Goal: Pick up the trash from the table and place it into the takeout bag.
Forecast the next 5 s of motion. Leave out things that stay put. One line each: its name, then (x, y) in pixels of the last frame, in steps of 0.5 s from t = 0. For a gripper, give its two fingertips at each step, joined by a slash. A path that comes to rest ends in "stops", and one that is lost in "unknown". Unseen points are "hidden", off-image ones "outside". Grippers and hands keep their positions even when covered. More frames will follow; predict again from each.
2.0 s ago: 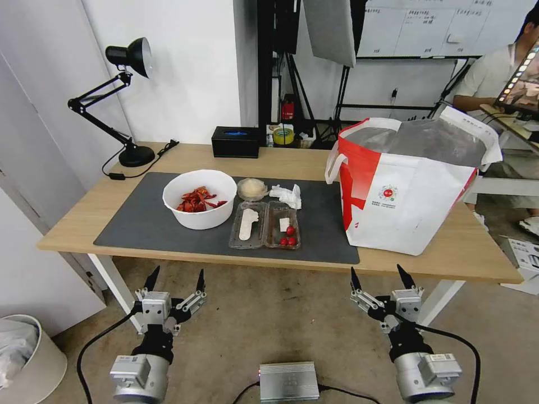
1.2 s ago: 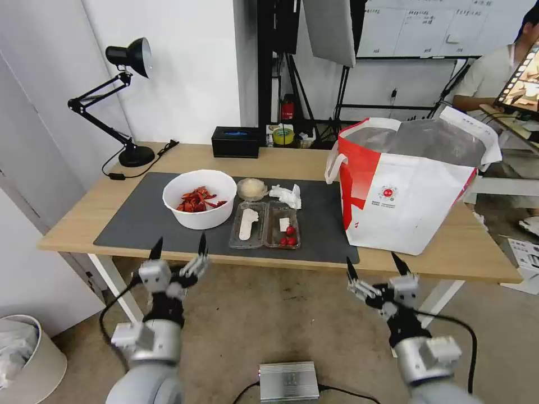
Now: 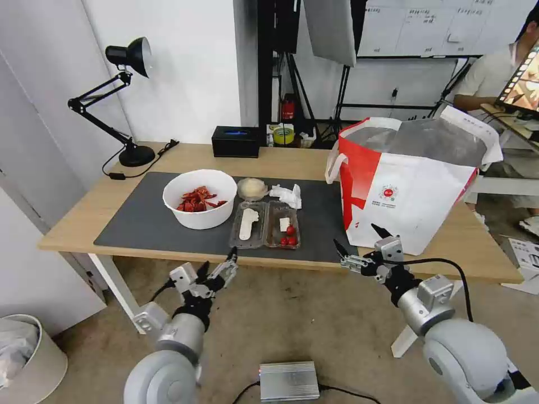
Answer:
robot's left gripper: (210, 264)/(238, 248) (247, 264)/(263, 239) (251, 261)/(267, 236) (251, 256)/(267, 232) (252, 255)/(268, 230) (254, 250)/(270, 225) (253, 250)/(268, 224) (253, 254)/(269, 229) (250, 257)/(266, 232) (254, 251)/(269, 227) (255, 248)/(271, 223)
robot's right gripper: (373, 227)/(335, 242) (372, 233)/(334, 249) (373, 236)/(334, 251) (373, 237)/(334, 252) (374, 237)/(336, 252) (375, 237)/(337, 252) (374, 239)/(336, 254) (373, 244)/(334, 258) stops

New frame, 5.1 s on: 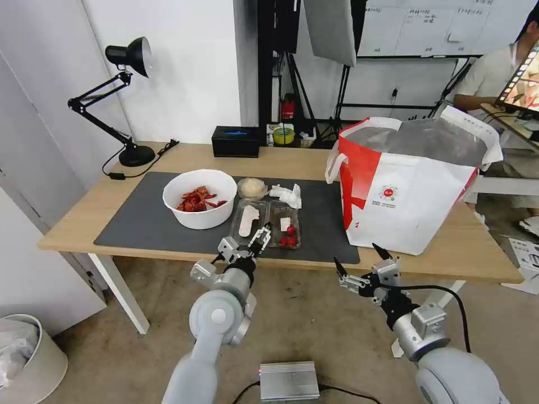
clear plastic clamshell box: (266, 224) (267, 222) (273, 221) (278, 221) (283, 223) stops
robot's left gripper: (254, 247)/(270, 222) (251, 244)/(267, 219) (254, 234)/(269, 209) (261, 229)/(276, 204) (268, 230)/(285, 207) (258, 220)/(283, 214) (265, 215)/(274, 219) (286, 222)/(286, 222) (286, 225)/(286, 225) stops
robot's right gripper: (374, 246)/(335, 260) (373, 246)/(335, 259) (373, 247)/(334, 260) (374, 246)/(335, 260) (375, 245)/(336, 258) (375, 243)/(336, 256) (376, 240)/(336, 253) (378, 238)/(339, 249) (375, 230)/(338, 237) (370, 229)/(339, 224) (367, 227)/(339, 218)

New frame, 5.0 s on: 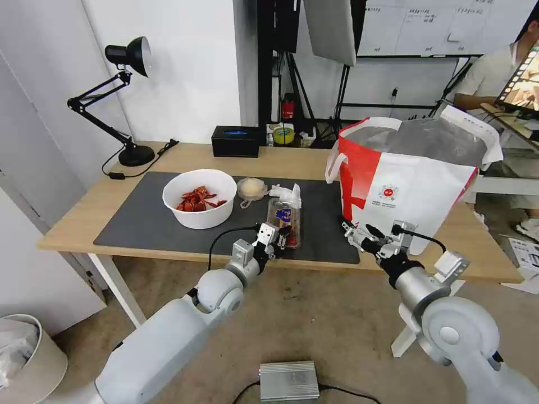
robot's right gripper: (367, 227)/(339, 218) (350, 225)/(329, 209) (332, 220)/(310, 205) (315, 221)/(293, 206) (309, 215)/(286, 199) (301, 217)/(279, 201) (298, 219)/(276, 203) (293, 218)/(271, 202) (291, 219)/(268, 203) (287, 219)/(267, 205) (285, 215)/(279, 210)

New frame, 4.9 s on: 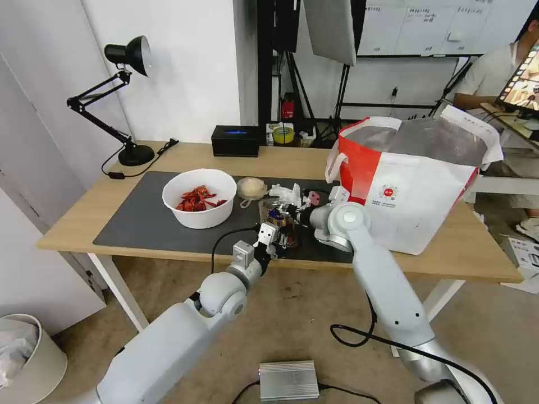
clear plastic clamshell box: (278, 223) (276, 223) (277, 223) (277, 224) (282, 217) (304, 175) (343, 119) (402, 102) (425, 117) (426, 130) (426, 135)
robot's left gripper: (292, 225)/(292, 225) (291, 224)/(291, 224) (280, 225)/(280, 225) (249, 224)/(249, 224) (225, 231)/(239, 234) (202, 236)/(236, 241) (192, 240)/(229, 244) (192, 241)/(229, 244) (197, 239)/(233, 243) stops
robot's right gripper: (286, 216)/(276, 209) (284, 213)/(283, 213) (285, 214)/(285, 214) (285, 215)/(285, 215) (287, 207)/(287, 207) (306, 167)/(306, 167) (354, 92)/(354, 92) (427, 84)/(427, 84) (441, 103)/(441, 103) (442, 111)/(442, 111) (443, 116)/(441, 115)

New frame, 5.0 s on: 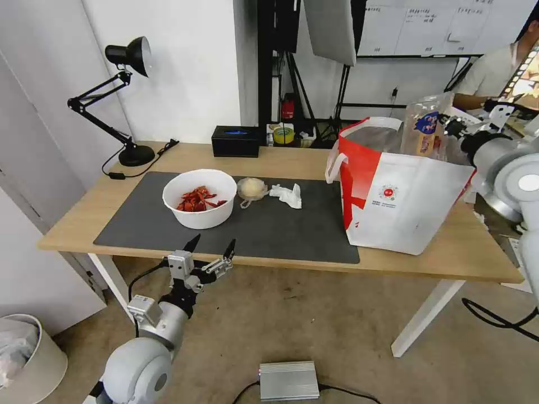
robot's left gripper: (198, 237)/(235, 241) (197, 236)/(234, 241) (194, 235)/(230, 239) (188, 234)/(225, 240) (179, 240)/(216, 245) (174, 253)/(210, 258) (171, 257)/(208, 262) (174, 254)/(210, 260) (176, 254)/(213, 259) (172, 256)/(209, 261) (170, 258)/(207, 263)
robot's right gripper: (443, 116)/(441, 115) (448, 121)/(429, 109) (414, 137)/(384, 125) (370, 197)/(336, 201) (380, 213)/(344, 224) (379, 245)/(344, 256) (376, 252)/(341, 262) (371, 248)/(336, 257) (341, 223)/(309, 231) (317, 191)/(286, 197) (307, 186)/(277, 190)

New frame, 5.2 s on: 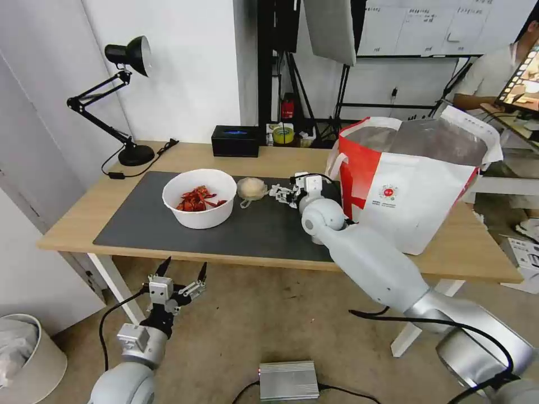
crumpled white tissue: (287, 196) (287, 196) (284, 193) (289, 187) (304, 180) (353, 126) (396, 105) (401, 119) hidden hidden hidden
robot's left gripper: (169, 259)/(206, 264) (167, 261)/(204, 265) (166, 261)/(204, 265) (169, 262)/(206, 266) (170, 261)/(208, 266) (178, 264)/(215, 269) (184, 262)/(221, 268) stops
robot's right gripper: (308, 187)/(279, 190) (303, 190)/(276, 192) (296, 194)/(274, 195) (297, 195)/(289, 196) (297, 193)/(297, 193) (350, 142)/(350, 142) (402, 113)/(402, 113) (399, 130)/(399, 130) (408, 140)/(404, 139) (423, 139)/(397, 131) (408, 122)/(371, 116)

